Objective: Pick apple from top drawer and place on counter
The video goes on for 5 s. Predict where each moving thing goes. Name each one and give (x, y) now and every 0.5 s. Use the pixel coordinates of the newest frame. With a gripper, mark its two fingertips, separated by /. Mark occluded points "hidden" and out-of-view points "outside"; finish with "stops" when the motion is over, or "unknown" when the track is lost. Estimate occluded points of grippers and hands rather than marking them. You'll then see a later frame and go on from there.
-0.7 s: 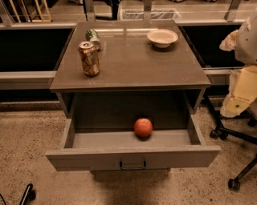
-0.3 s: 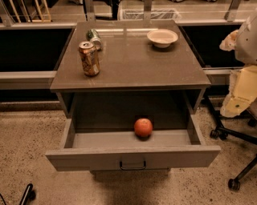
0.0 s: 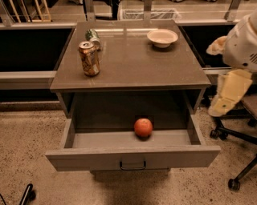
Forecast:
robot gripper: (211, 114)/(207, 52) (181, 123)/(183, 72) (170, 131)/(173, 86) (167, 140)/(170, 96) (165, 148)/(167, 107) (163, 145)/(167, 105) (156, 140)/(164, 106) (147, 136)/(156, 109) (136, 136)/(143, 115) (131, 138)/(137, 118) (132, 137)/(138, 118)

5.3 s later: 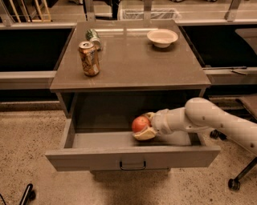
red apple: (141, 126) (156, 113) (164, 99) (167, 91) (169, 91) (169, 85) (169, 77) (162, 73) (155, 70) (155, 68) (154, 68)
robot gripper: (134, 136)/(140, 117) (147, 125)/(151, 104) (155, 112)/(159, 90) (160, 104)/(163, 82) (161, 104)/(164, 82) (160, 97)/(164, 77) (160, 89)/(164, 69) (153, 85)/(159, 65) (147, 81)/(154, 61) (146, 79)/(154, 60) (145, 78)/(154, 60)

